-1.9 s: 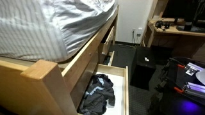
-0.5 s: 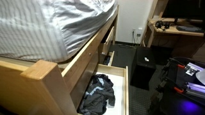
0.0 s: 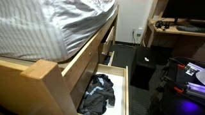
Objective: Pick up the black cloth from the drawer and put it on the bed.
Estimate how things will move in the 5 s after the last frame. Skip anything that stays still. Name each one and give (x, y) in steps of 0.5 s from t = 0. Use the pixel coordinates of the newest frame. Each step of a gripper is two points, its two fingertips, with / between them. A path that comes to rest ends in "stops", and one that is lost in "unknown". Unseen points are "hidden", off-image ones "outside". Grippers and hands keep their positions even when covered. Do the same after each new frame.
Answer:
black robot gripper: outside (188, 46)/(186, 40) (177, 56)/(176, 49) (166, 66)/(164, 59) (152, 75)/(151, 68) (144, 87)/(144, 80) (140, 87)/(141, 79) (125, 84)/(127, 77) (118, 87)/(120, 80) (112, 84)/(115, 78) (107, 87)/(110, 81)

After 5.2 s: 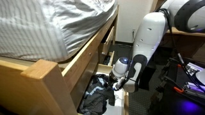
black patterned cloth: (99, 95) (99, 95) (99, 95) (99, 95) (99, 95) (99, 94) (100, 93) (103, 89) (110, 78) (117, 66) (112, 61)
black robot gripper: (105, 88)/(108, 82) (102, 90)/(104, 84) (103, 92)/(105, 86) (100, 94)/(102, 87) (103, 93)/(104, 89) (104, 89)/(104, 88) (104, 84)/(104, 82) (107, 76)/(107, 75) (110, 64)/(110, 63) (113, 51)/(113, 50) (113, 43)/(114, 42)

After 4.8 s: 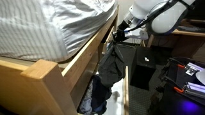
black patterned cloth: (112, 66) (112, 53) (111, 40) (113, 28) (118, 17) (126, 17) (127, 25) (123, 34) (123, 37) (121, 38) (124, 27)
black robot gripper: (113, 43)/(114, 42) outside outside outside outside outside outside (129, 2)/(129, 1) (129, 5)/(129, 4) (129, 8)/(129, 7) outside

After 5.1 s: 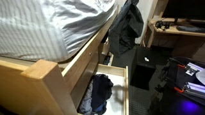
black patterned cloth: (126, 26) (131, 25) (130, 24) (119, 16) (110, 5) (107, 5) (117, 3) (127, 3) (125, 5) (121, 5) (119, 3)

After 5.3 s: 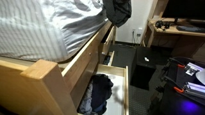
black patterned cloth: (118, 2) (116, 1) (109, 0) (104, 0) (102, 0) hidden hidden hidden hidden hidden hidden

